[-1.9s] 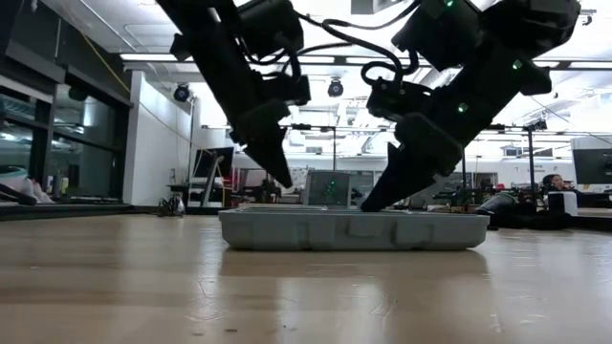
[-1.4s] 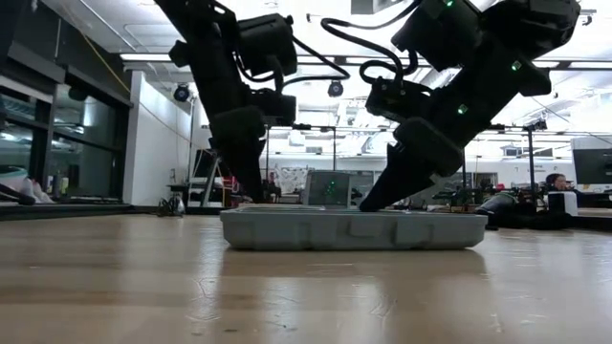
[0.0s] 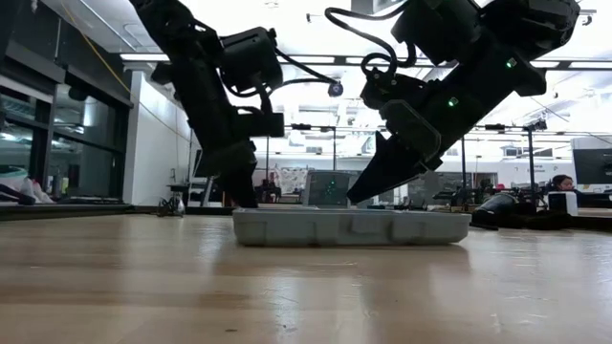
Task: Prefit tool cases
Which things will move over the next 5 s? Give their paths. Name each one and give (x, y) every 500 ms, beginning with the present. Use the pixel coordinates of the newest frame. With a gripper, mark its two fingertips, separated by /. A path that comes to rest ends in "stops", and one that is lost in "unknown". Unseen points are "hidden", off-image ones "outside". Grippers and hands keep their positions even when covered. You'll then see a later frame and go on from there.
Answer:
grey plastic tool case: (351, 227) (349, 228) (330, 228) stops
black tape roll: hidden hidden hidden hidden hidden hidden (238, 158) (182, 151) (162, 126) (151, 103) (147, 111)
robot's left gripper: (251, 220)/(251, 220) (261, 188)/(261, 188) (252, 196)/(252, 197) (243, 210)/(240, 214) (240, 233)/(240, 233) (246, 199)/(246, 199) (243, 157)/(243, 157) (185, 155)/(185, 155) (161, 114)/(161, 114) (162, 104)/(163, 105) (154, 119)/(155, 120)
robot's right gripper: (350, 198)/(352, 198) (348, 205)/(350, 205) (334, 214)/(336, 214) stops

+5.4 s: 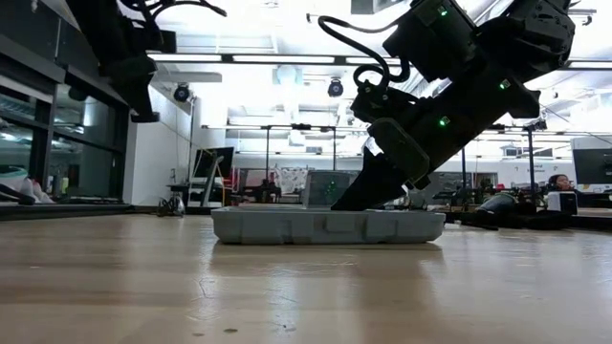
black tape roll: (144, 118) (144, 133) (148, 176) (149, 210) (143, 214) stops
robot's left gripper: (154, 119)/(155, 120) (150, 126)/(150, 126) (148, 129)/(149, 129) (147, 128)/(152, 129) (198, 146)/(205, 140) (248, 200)/(253, 203) (263, 220)/(268, 226) (261, 216)/(262, 217) (264, 135)/(264, 135) (289, 161)/(289, 161) (295, 194)/(296, 195)
robot's right gripper: (337, 216)/(339, 216) (337, 217)/(339, 216) (337, 216)/(339, 216) (337, 217)/(339, 216) (335, 214)/(337, 214) (332, 212)/(334, 212) (333, 212)/(335, 212) (334, 213)/(336, 212) (337, 215)/(339, 215) (332, 157)/(333, 158) (350, 193)/(351, 193)

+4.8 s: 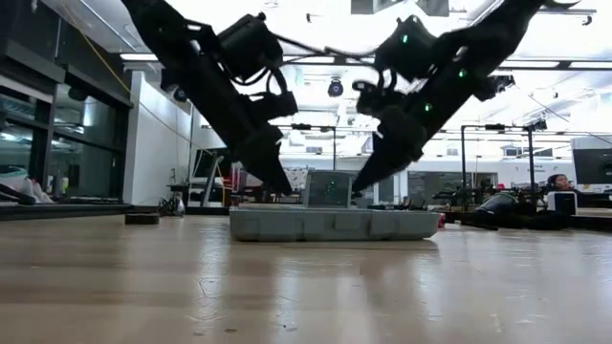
robot's left gripper: (292, 192)/(292, 192) (297, 192)/(298, 193) (303, 187)/(304, 187) (305, 184)/(305, 185) (301, 184)/(302, 185) (298, 187)/(299, 187) (293, 195)/(293, 195) (292, 197)/(293, 198) (271, 187)/(272, 187) (256, 191)/(256, 191) (263, 188)/(263, 188)
robot's right gripper: (354, 188)/(355, 189) (343, 187)/(345, 187) (343, 190)/(344, 191) (327, 193)/(328, 193) (344, 212)/(345, 211) (343, 211)/(344, 211) (343, 211)/(344, 211) (352, 226)/(353, 226) (344, 232)/(345, 231) (343, 222)/(344, 221) (342, 223)/(342, 223)

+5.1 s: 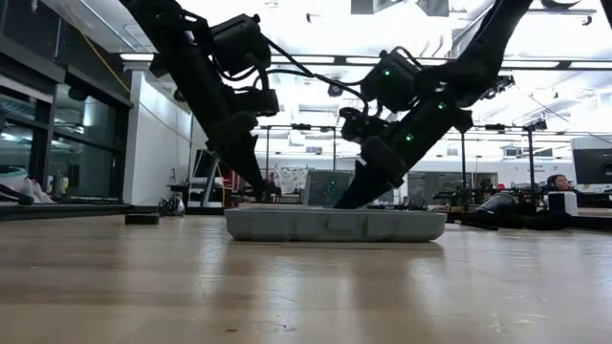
red and black pliers: hidden hidden hidden hidden hidden hidden hidden hidden (324, 186) (268, 189) (243, 207)
robot's left gripper: (263, 187)/(264, 187) (264, 187)/(264, 187) (265, 186)/(266, 187) (276, 180)/(277, 180) (280, 207)/(281, 209) (281, 201)/(285, 207) (277, 232)/(279, 232) (285, 226)/(285, 226) (300, 171)/(300, 171) (251, 155)/(251, 155) (217, 170)/(217, 170)
robot's right gripper: (343, 225)/(343, 225) (356, 222)/(356, 222) (364, 193)/(364, 193) (368, 224)/(368, 224) (369, 228)/(369, 228) (366, 227)/(366, 227) (365, 226)/(365, 226) (364, 204)/(364, 204) (366, 183)/(366, 183) (369, 185)/(369, 185) (372, 186)/(372, 186)

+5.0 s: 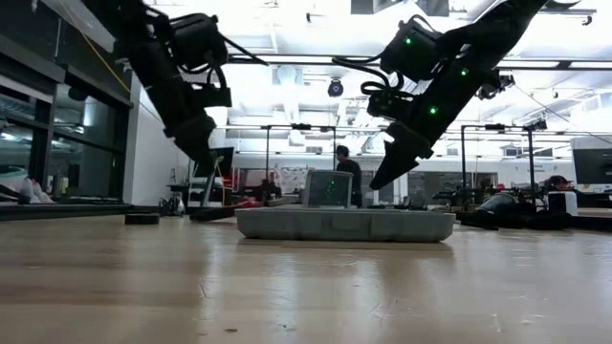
robot's left gripper: (217, 170)/(217, 170) (249, 181)/(249, 181) (250, 197)/(250, 197) (270, 193)/(270, 193) (283, 189)/(283, 189) (289, 184)/(289, 184) (304, 163)/(304, 163) (315, 143)/(315, 143) (310, 153)/(310, 153) (303, 165)/(303, 165) (297, 174)/(297, 174)
robot's right gripper: (372, 186)/(372, 186) (366, 181)/(366, 181) (366, 181)/(366, 181) (366, 182)/(366, 182) (362, 175)/(362, 175) (340, 152)/(340, 152) (345, 153)/(345, 153) (351, 142)/(351, 142) (369, 166)/(369, 166) (378, 216)/(378, 216) (366, 215)/(366, 215)

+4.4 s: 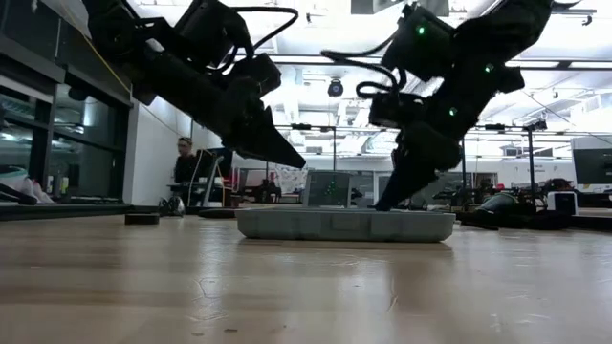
grey plastic tool case: (345, 225) (345, 225) (338, 225) (328, 225) (328, 225) (328, 225) (335, 225) (340, 225) stops
silver metal wrench: hidden hidden hidden (302, 205) (302, 205) (302, 205) (281, 191) (218, 180) (193, 210) (193, 218) (193, 218)
robot's left gripper: (304, 163)/(304, 163) (297, 174)/(297, 174) (297, 174)/(297, 174) (287, 187)/(286, 187) (281, 200)/(279, 199) (277, 206)/(277, 206) (267, 193)/(267, 193) (180, 163)/(180, 163) (172, 171)/(173, 175) stops
robot's right gripper: (378, 210)/(378, 210) (365, 214)/(365, 214) (366, 238)/(366, 238) (363, 238)/(363, 238) (363, 238)/(363, 238) (363, 238)/(363, 238) (361, 231)/(361, 231) (368, 225)/(368, 225) (367, 224)/(367, 224) stops

